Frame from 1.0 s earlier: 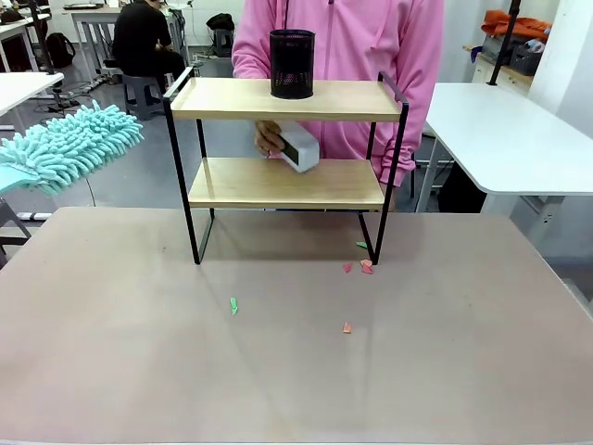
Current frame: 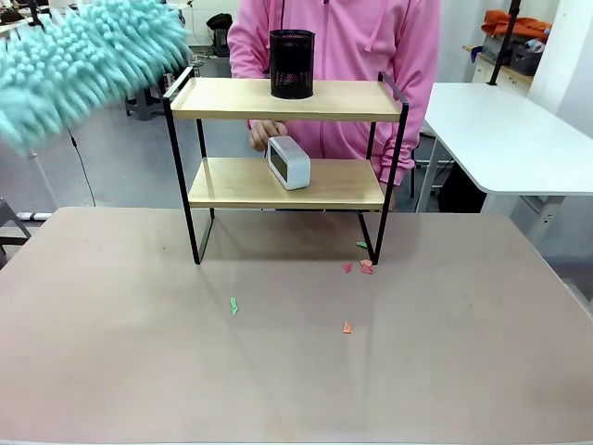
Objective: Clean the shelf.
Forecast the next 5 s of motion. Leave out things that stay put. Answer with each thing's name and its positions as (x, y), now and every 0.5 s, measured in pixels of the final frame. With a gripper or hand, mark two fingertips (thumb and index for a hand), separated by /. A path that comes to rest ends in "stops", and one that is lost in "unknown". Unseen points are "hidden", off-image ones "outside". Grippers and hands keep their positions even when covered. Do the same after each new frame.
turquoise microfiber duster: (69, 74) (132, 230) (164, 254) (204, 286) (213, 287) (218, 278) (221, 279) (223, 281) (225, 282) (227, 284) (253, 260)
robot's left gripper: outside outside outside (5, 281)/(14, 282) (17, 278)/(26, 279) (32, 271)/(40, 273) (33, 271)/(42, 272) (35, 268)/(44, 270) (25, 264)/(55, 270) (21, 256)/(59, 263) outside/(49, 239)
robot's right gripper: outside outside (561, 194)/outside (391, 217)/(417, 194) (335, 268)/(348, 254) (345, 294)/(366, 287) (345, 304)/(345, 304) (348, 315)/(350, 315) (351, 315)/(355, 314) stops

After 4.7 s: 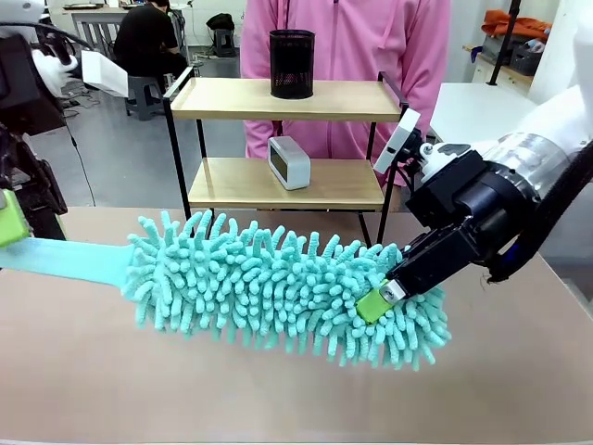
turquoise microfiber duster: (228, 285) (269, 243) (310, 202) (512, 68) (555, 119) (539, 179) (535, 188) (529, 186) (522, 181) (515, 166) (441, 30)
hand on the right: (387, 208)/(393, 219) outside outside (390, 206)/(394, 216) (392, 201)/(393, 210) (418, 165)/(432, 186) (475, 149)/(471, 162) (482, 150)/(471, 158) (479, 144)/(468, 153) (469, 134)/(459, 144) (410, 73)/(402, 84)
robot's left gripper: (9, 245)/(58, 256) outside/(26, 227) outside outside outside stops
robot's right gripper: (353, 318)/(357, 317) (358, 313)/(363, 312) (435, 254)/(441, 251) outside outside (566, 216)/(570, 208) (562, 218)/(566, 210) (554, 220)/(561, 204) (552, 229)/(570, 188) (550, 215)/(579, 166) (526, 214)/(556, 160)

